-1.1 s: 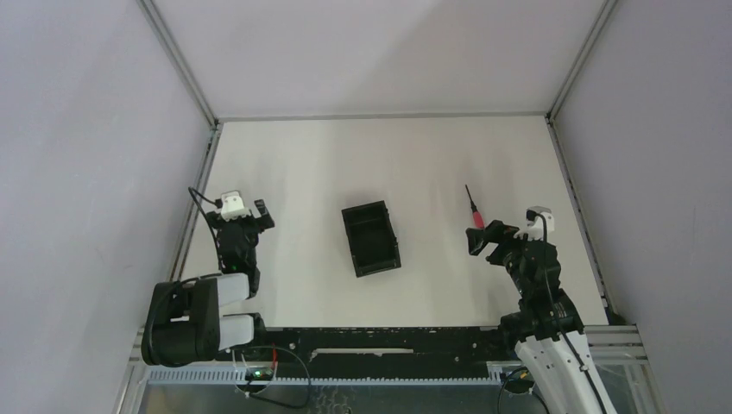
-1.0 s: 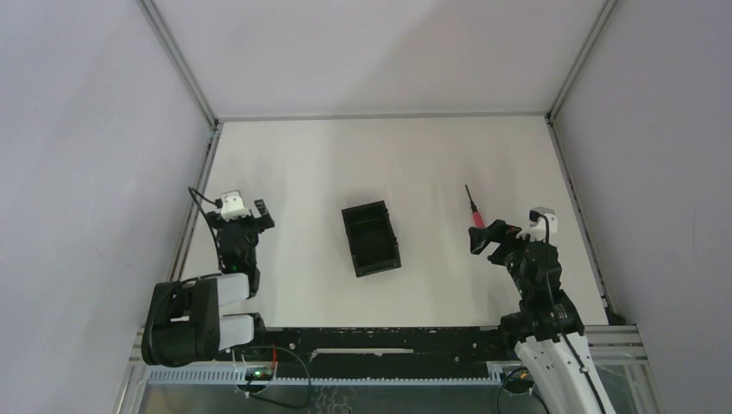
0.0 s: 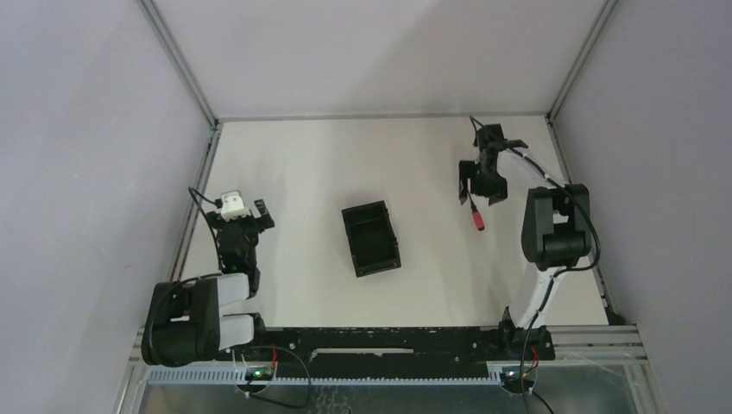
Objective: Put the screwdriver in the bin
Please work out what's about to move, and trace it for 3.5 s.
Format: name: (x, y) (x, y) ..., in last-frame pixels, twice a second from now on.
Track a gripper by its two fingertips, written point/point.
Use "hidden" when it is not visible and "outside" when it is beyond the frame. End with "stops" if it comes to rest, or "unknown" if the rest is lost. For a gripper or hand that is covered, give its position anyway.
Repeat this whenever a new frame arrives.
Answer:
red-handled screwdriver: (475, 209) (475, 209) (475, 194) (410, 220) (373, 236) (371, 241) stops
right gripper: (462, 204)/(491, 204) (470, 216)/(478, 216) (471, 202)/(480, 202) (409, 228)/(417, 224) (372, 241)/(381, 237) (366, 246)/(382, 239) (386, 230)/(402, 233) (409, 210)/(422, 225)

